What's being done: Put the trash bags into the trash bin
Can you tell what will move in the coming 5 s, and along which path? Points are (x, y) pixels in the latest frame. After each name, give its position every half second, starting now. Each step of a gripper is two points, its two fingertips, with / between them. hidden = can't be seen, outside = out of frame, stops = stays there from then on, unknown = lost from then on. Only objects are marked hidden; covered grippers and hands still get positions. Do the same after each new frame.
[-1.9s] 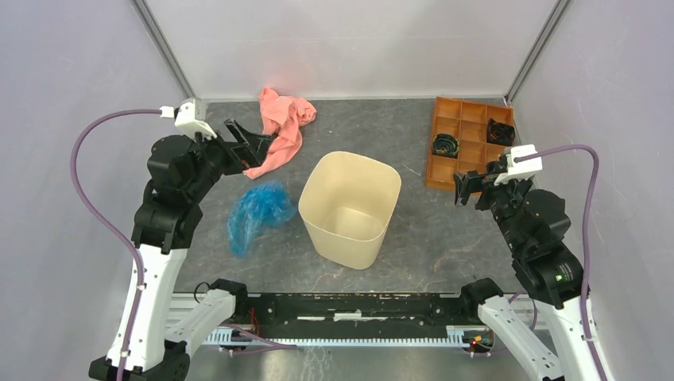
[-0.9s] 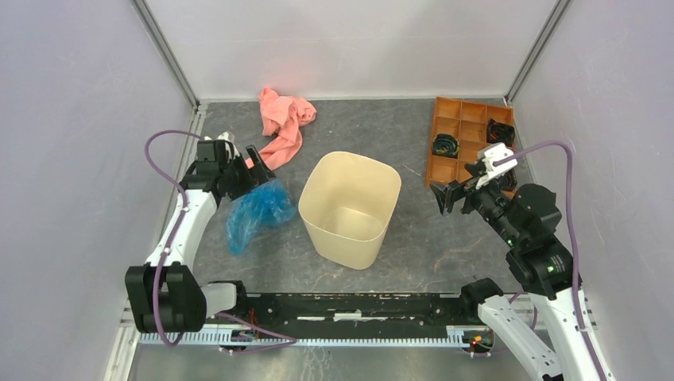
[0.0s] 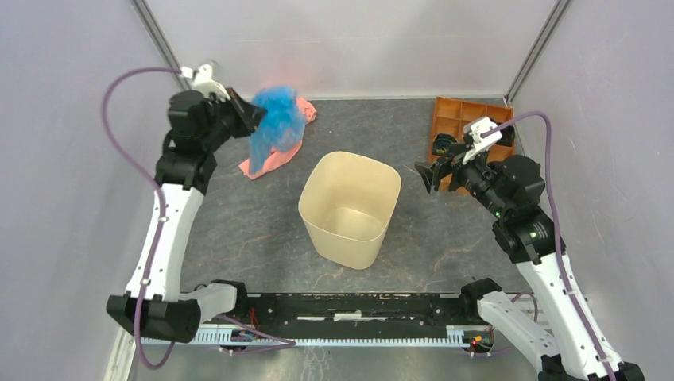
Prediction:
blue plastic trash bag: (275, 123) (276, 115) (263, 137) (255, 169) (266, 196) (319, 245) (343, 263) (349, 259) (356, 248) (361, 244) (363, 241)
cream trash bin: (350, 208) (350, 208) (345, 203) (340, 173) (340, 146) stops
robot's left gripper: (266, 111)/(266, 111) (265, 90)/(265, 90) (251, 122)/(251, 122) (244, 155)/(244, 155) (261, 177)/(261, 177) (330, 238)/(330, 238) (337, 248)/(360, 253) (302, 256)/(323, 253) (306, 259)/(323, 254) (326, 263)/(336, 260) (324, 256)/(338, 253)
robot's right gripper: (416, 162)/(446, 145) (367, 168)/(395, 152) (386, 175)/(406, 166) (382, 132)/(382, 132) (365, 116)/(388, 100) (384, 185)/(410, 162) (382, 260)/(399, 242) (373, 258)/(381, 251) (388, 230)/(405, 217) (380, 237)/(400, 220) (398, 235)/(398, 235)

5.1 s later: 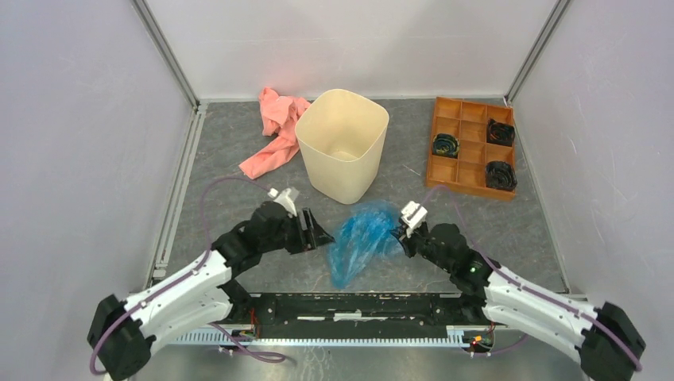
blue plastic trash bag: (363, 240) (359, 255) (359, 247) (358, 240) (358, 244) (353, 230) (349, 238) (354, 232) (372, 238) (374, 239) (385, 238)
robot's left gripper: (317, 244)/(332, 240) (321, 250)/(332, 244) (332, 251)/(334, 249) (324, 255)/(333, 249) (345, 262)/(346, 261) (342, 241)/(342, 241) (338, 247)/(338, 247) (330, 243)/(333, 242) (314, 236)/(333, 235) (332, 262)/(348, 261) (325, 237)/(341, 234)
robot's right gripper: (390, 230)/(390, 230) (376, 234)/(376, 234) (370, 230)/(370, 230) (374, 219)/(374, 219) (373, 224)/(373, 224) (380, 221)/(400, 205) (354, 253)/(368, 234) (371, 223)/(371, 223) (399, 227)/(399, 227) (397, 228)/(397, 228) (413, 222)/(413, 222)

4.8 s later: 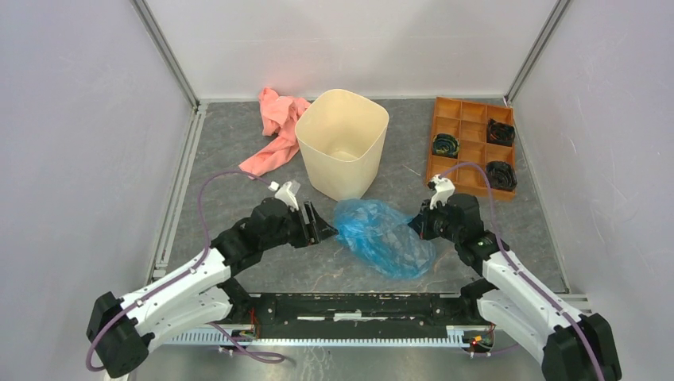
blue plastic trash bag: (383, 238) (388, 237) (381, 225) (368, 217) (366, 220) (356, 220) (347, 221) (351, 228) (353, 234) (363, 236) (412, 211)
robot's left gripper: (322, 235)/(337, 232) (338, 242)/(354, 239) (339, 211)/(339, 211) (299, 199)/(299, 199) (317, 214)/(317, 214) (311, 204)/(311, 204) (301, 197)/(301, 197) (301, 205)/(321, 203) (307, 254)/(322, 252) (314, 254)/(331, 249) (407, 213)/(407, 213)
robot's right gripper: (408, 222)/(408, 222) (411, 223)/(411, 223) (409, 217)/(409, 217) (405, 210)/(405, 210) (413, 218)/(413, 218) (406, 205)/(406, 205) (396, 213)/(396, 213) (406, 215)/(406, 215) (404, 214)/(404, 214) (408, 218)/(408, 218) (455, 197)/(455, 197)

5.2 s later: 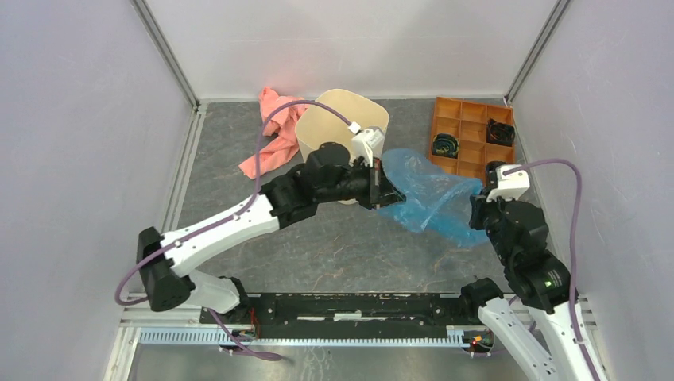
blue plastic trash bag: (433, 198) (406, 201) (389, 222) (391, 229) (398, 228) (401, 226) (406, 223) (430, 198) (485, 132) (381, 228) (383, 218)
robot's left gripper: (405, 198)/(405, 198) (351, 225)/(351, 225) (307, 234)/(328, 234) (315, 266)/(332, 263) (333, 272)/(353, 286) (344, 251)/(363, 269) (372, 249)/(373, 250) (385, 223)/(385, 223) (451, 132)/(451, 132) (365, 248)/(365, 248) (366, 231)/(366, 231)
robot's right gripper: (472, 195)/(472, 195) (453, 205)/(453, 205) (421, 214)/(421, 214) (425, 204)/(425, 204) (432, 202)/(432, 202) (432, 201)/(432, 201) (437, 193)/(437, 193) (458, 194)/(458, 194) (595, 123)/(595, 123) (450, 210)/(450, 210) (462, 202)/(462, 202)

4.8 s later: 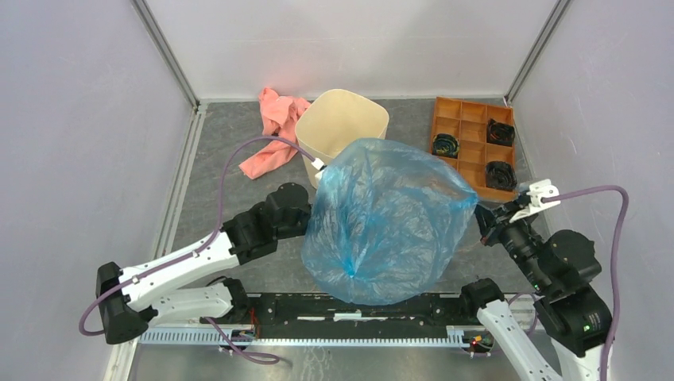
blue plastic trash bag: (385, 221) (377, 212) (379, 215) (389, 220) (395, 210) (424, 203) (427, 192) (404, 195) (390, 202) stops
robot's left gripper: (368, 228)/(368, 228) (341, 272)/(341, 272) (365, 220)/(365, 220) (356, 216)/(356, 216) (393, 190)/(393, 190) (399, 183)/(399, 183) (411, 173)/(411, 173) (414, 177)/(414, 177) (406, 171)/(406, 171) (412, 167)/(412, 167) (417, 167)/(417, 167)
robot's right gripper: (471, 198)/(471, 198) (420, 262)/(420, 262) (425, 218)/(425, 218) (438, 204)/(438, 204) (448, 185)/(448, 185) (484, 182)/(484, 182) (423, 162)/(424, 162) (405, 164)/(410, 160) (410, 181)/(414, 177) (387, 186)/(405, 172) (395, 174)/(404, 169)

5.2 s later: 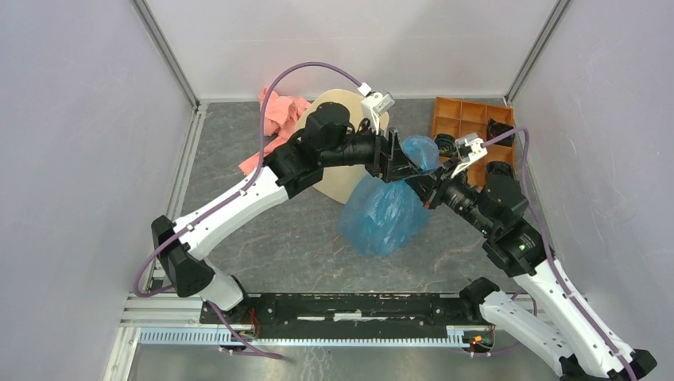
blue plastic trash bag: (388, 201) (442, 187) (494, 179) (490, 171) (469, 153) (428, 115) (361, 129) (359, 164) (367, 186) (367, 198) (359, 198)
cream trash bin: (342, 145) (342, 145) (342, 145) (346, 161) (353, 188) (361, 201) stops
robot's left gripper: (406, 159)/(421, 170) (341, 131)/(366, 136) (362, 152)/(374, 156) (369, 160)/(369, 160) (360, 205)/(360, 205) (357, 231)/(367, 245) (294, 184)/(311, 203) (290, 161)/(318, 169) (326, 141)/(355, 147) (374, 163)/(384, 168) (348, 187)/(365, 193)
robot's right gripper: (405, 173)/(405, 173) (468, 163)/(468, 163) (485, 168)/(485, 168) (509, 140)/(509, 140) (478, 114)/(478, 114) (427, 94)/(427, 94) (381, 121)/(381, 121) (404, 154)/(404, 154) (397, 185)/(397, 185) (384, 193)/(384, 193) (367, 183)/(367, 183)

